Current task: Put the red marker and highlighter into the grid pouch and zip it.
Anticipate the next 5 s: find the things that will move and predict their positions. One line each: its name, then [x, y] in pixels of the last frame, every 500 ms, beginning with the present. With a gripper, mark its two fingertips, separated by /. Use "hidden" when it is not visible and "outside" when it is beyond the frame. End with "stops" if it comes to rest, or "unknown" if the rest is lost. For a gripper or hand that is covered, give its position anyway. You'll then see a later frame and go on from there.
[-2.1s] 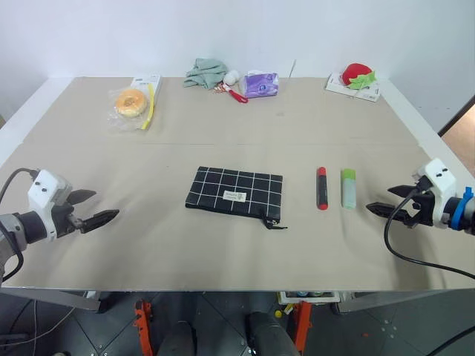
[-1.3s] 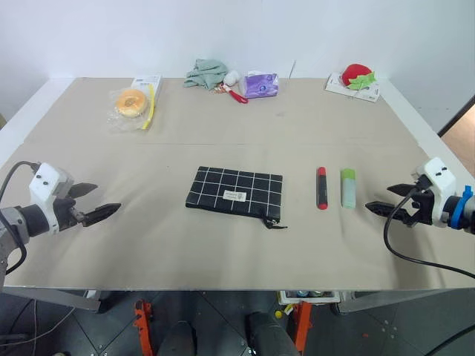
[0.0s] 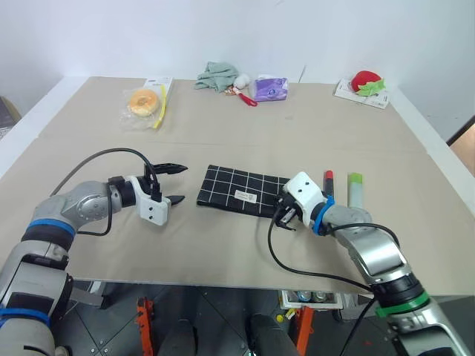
left gripper: [185, 197]/[188, 168] [197, 206]/[202, 181] [210, 204]/[218, 180] [218, 199]/[225, 182] [223, 194]/[226, 190] [218, 196]/[221, 193] [220, 202]/[223, 199] stops
right gripper: [273, 205]/[289, 191] [278, 206]/[295, 191] [276, 206]/[295, 191] [276, 206]/[295, 191] [276, 206]/[295, 191] [279, 198]/[305, 185] [280, 211]/[302, 206] [270, 210]/[279, 208] [253, 209]/[259, 207] [236, 208]/[240, 205] [279, 197]/[297, 188]

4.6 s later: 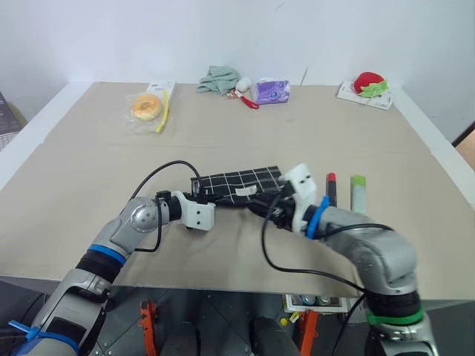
black grid pouch: [242, 188] [244, 188] [246, 189] [248, 189] [250, 189] [251, 190] [251, 190] [251, 190] [251, 190] [252, 190] [256, 186]
red-capped marker: [331, 194] [331, 194] [331, 193] [331, 190] [333, 188] [336, 189] [316, 195] [300, 203] [307, 215] [301, 211] hidden
left gripper: [221, 200]/[224, 196] [222, 200]/[225, 196] [224, 201]/[227, 197] [226, 201]/[229, 197] [227, 201]/[230, 197] [228, 201]/[231, 197] [228, 201]/[231, 197] [228, 201]/[231, 197] [228, 201]/[231, 197] [229, 201]/[232, 198] [236, 204]/[238, 200]
right gripper: [246, 205]/[253, 196] [287, 195]/[308, 186] [308, 195]/[332, 188] [307, 203]/[326, 197] [310, 199]/[329, 195] [315, 196]/[336, 191] [313, 207]/[326, 199] [313, 218]/[320, 208] [319, 229]/[325, 219] [312, 222]/[318, 213] [268, 208]/[273, 201]

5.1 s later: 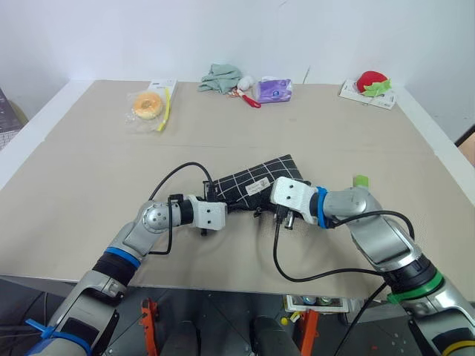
black grid pouch: [258, 185] [259, 188] [271, 186] [277, 187] [277, 187] [274, 188] [273, 181] [277, 182] [277, 185] [278, 185] [281, 185]
red-capped marker: hidden [273, 195] [285, 187] hidden hidden hidden hidden hidden hidden hidden hidden
green highlighter: [361, 194] [359, 194] [358, 194] [358, 187] [339, 197] [323, 203] [295, 191] hidden hidden hidden hidden
left gripper: [237, 205]/[239, 201] [244, 199]/[246, 198] [253, 184]/[254, 186] [256, 181]/[257, 184] stops
right gripper: [260, 205]/[264, 199] [305, 184]/[327, 170] [339, 191]/[366, 187] [352, 196]/[367, 193] [341, 209]/[351, 199] [328, 216]/[336, 202] [287, 199]/[294, 188] [277, 187]/[291, 158] [276, 188]/[286, 170] [292, 186]/[297, 177] [325, 175]/[331, 168]

